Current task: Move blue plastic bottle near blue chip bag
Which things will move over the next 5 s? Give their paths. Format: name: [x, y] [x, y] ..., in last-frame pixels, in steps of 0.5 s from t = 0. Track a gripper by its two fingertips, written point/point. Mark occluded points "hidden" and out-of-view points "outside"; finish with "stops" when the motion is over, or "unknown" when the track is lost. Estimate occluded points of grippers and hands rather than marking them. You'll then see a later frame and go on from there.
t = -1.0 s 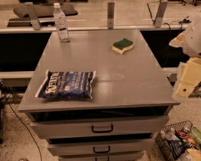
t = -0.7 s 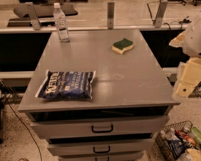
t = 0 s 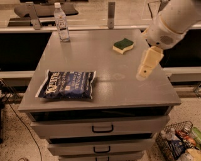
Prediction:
robot gripper: [139, 78]/[142, 35] [109, 53]/[121, 19] [99, 46]/[111, 16] [91, 45]/[105, 18] [79, 42]/[94, 20] [68, 41]/[83, 22] [61, 38]/[74, 21] [55, 35]/[66, 20] [52, 30]/[60, 19] [54, 26]/[59, 21] [57, 25]/[62, 20]

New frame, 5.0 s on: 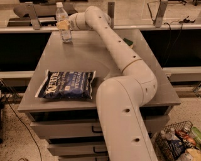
clear plastic water bottle: [64, 24] [68, 20] [73, 19] [76, 24] [76, 26] [79, 31] [84, 39] [84, 47] [83, 50] [81, 51] [80, 53]
robot gripper: [57, 25]/[62, 20] [61, 23]/[66, 17] [65, 23]/[70, 17] [69, 28]/[74, 22] [69, 31]/[75, 24] [72, 36]/[77, 28] [76, 44]/[82, 36] [77, 52]/[82, 43] [76, 55]/[82, 46] [75, 59]/[83, 45] [75, 65]/[85, 45]

